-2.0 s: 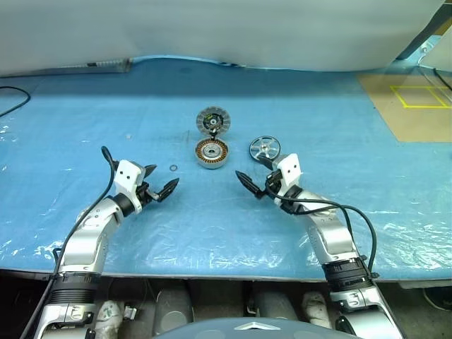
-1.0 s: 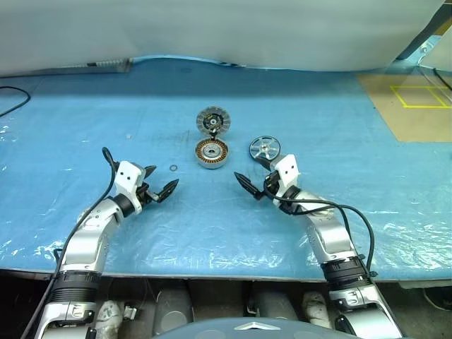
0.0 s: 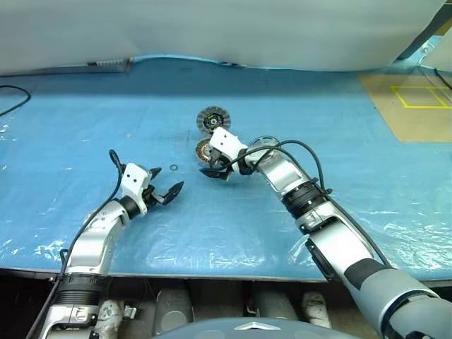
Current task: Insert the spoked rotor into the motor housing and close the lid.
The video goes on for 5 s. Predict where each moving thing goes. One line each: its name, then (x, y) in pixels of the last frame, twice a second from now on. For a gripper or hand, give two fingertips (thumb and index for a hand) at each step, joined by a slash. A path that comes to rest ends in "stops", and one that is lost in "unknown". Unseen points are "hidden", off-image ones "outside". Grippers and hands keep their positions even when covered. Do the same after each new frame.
motor housing with copper windings: (212, 153) (216, 164) (220, 174) (222, 182) (222, 186) (225, 185) (228, 164) (228, 146) (227, 142) (226, 143) (222, 151)
round motor lid with circuit board: (213, 121) (219, 131) (225, 141) (232, 149) (227, 152) (230, 152) (230, 130) (237, 116) (238, 113) (236, 113) (230, 122)
left gripper: (162, 168)/(184, 182) (164, 169)/(185, 183) (166, 170)/(187, 184) (169, 169)/(190, 184) (170, 169)/(191, 184) (169, 167)/(189, 183) (168, 168)/(188, 183) (167, 169)/(188, 184) (170, 171)/(190, 186) (176, 170)/(196, 187) (178, 169)/(198, 186)
right gripper: (199, 170)/(211, 149) (204, 179)/(216, 159) (209, 187)/(220, 169) (212, 192)/(223, 176) (201, 186)/(218, 167) (242, 193)/(258, 176) (236, 193)/(254, 174) (228, 185)/(244, 164) (212, 157)/(225, 141) (214, 157)/(223, 143) (215, 162)/(223, 148)
human hand: outside outside outside outside outside (242, 157)/(237, 138) (281, 167)/(285, 153) (400, 242)/(406, 230) (437, 275)/(446, 251) (435, 273)/(444, 249) (432, 270)/(441, 249)

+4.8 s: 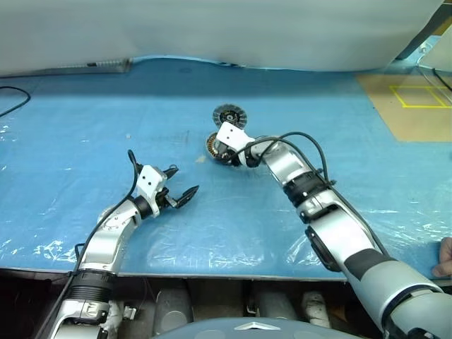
motor housing with copper windings: (222, 146) (222, 160) (222, 174) (222, 181) stops
round motor lid with circuit board: (230, 118) (231, 130) (232, 142) (233, 148) stops
small metal washer: (174, 168) (175, 168) (175, 167) (176, 167) (177, 166) (174, 167) (198, 159) (222, 167) (225, 171) (203, 166) (193, 163)
left gripper: (179, 168)/(199, 185) (176, 171)/(196, 187) (174, 173)/(194, 189) (168, 169)/(188, 184) (171, 158)/(190, 172) (172, 162)/(180, 168) (198, 157)/(200, 160) (222, 165)/(223, 168) (225, 169)/(226, 172) (201, 158)/(208, 165) (189, 155)/(199, 164)
right gripper: (216, 159)/(222, 145) (214, 168)/(223, 152) (212, 178)/(224, 159) (224, 183)/(237, 165) (240, 195)/(255, 179) (245, 200)/(261, 184) (242, 201)/(258, 184) stops

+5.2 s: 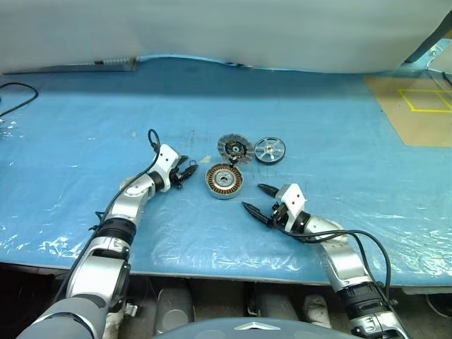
small metal washer: (193, 163) (205, 165) (217, 166) (231, 172) (232, 175) (230, 175) (230, 175) (229, 175) (228, 175) (222, 178) (220, 178)
left gripper: (189, 157)/(198, 165) (201, 159)/(208, 167) (214, 161)/(218, 169) (230, 165)/(233, 177) (223, 167)/(231, 188) (199, 178)/(205, 185) (201, 190)/(203, 192) stops
right gripper: (242, 202)/(257, 184) (241, 206)/(256, 188) (240, 209)/(255, 191) (239, 210)/(254, 191) (244, 200)/(256, 184) (257, 166)/(259, 162) (237, 161)/(239, 159) (232, 169)/(235, 167) (229, 174)/(232, 171) (221, 180)/(224, 177) (219, 180)/(221, 178)

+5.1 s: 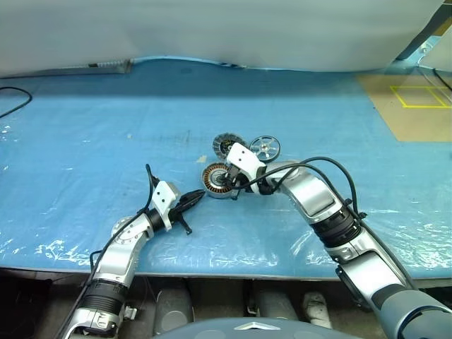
right gripper: (218, 180)/(220, 178) (216, 178)/(218, 176) (219, 179)/(221, 177) (218, 179)/(220, 177) (217, 179)/(219, 177) (216, 178)/(218, 176) (216, 177)/(218, 175) (216, 177)/(218, 174) (215, 177)/(217, 174) (216, 177)/(218, 175) (227, 175)/(230, 173)

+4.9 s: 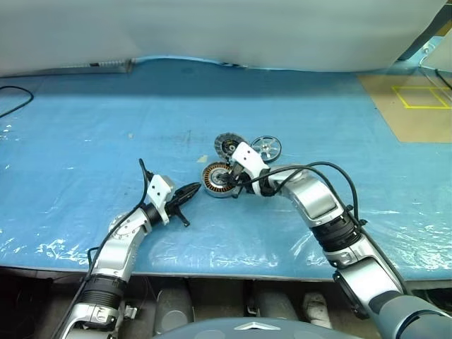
spoked rotor: (266, 149) (264, 149) (265, 149) (266, 150) (268, 150) (268, 174) (243, 170) (228, 168) (227, 175) (224, 177) (221, 177)
right gripper: (219, 178)/(221, 176) (260, 164)/(263, 160) (258, 154)/(267, 144) (261, 159)/(267, 148) (266, 156)/(269, 149) (270, 182)/(273, 169) (244, 178)/(247, 169) (229, 177)/(233, 170) (227, 184)/(232, 177) (225, 190)/(237, 167) (266, 148)/(269, 144)

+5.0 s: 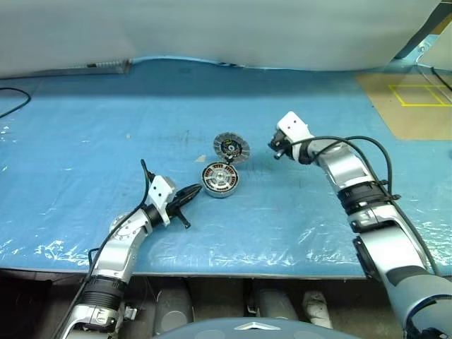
round motor lid with circuit board: (232, 148) (230, 152) (222, 165) (220, 177) stops
left gripper: (201, 184)/(202, 186) (201, 184)/(202, 186) (200, 184)/(202, 187) (200, 185)/(201, 187) (199, 186)/(201, 188) (199, 186)/(201, 188) (199, 185)/(201, 187) (199, 184)/(200, 186) (197, 183)/(199, 185) (189, 158)/(191, 160) (203, 170)/(206, 172)
right gripper: (268, 145)/(271, 142) (232, 137)/(235, 134) (223, 162)/(227, 159) (222, 175)/(225, 171) (221, 169)/(230, 158) (206, 179)/(224, 159) (208, 181)/(223, 162) stops

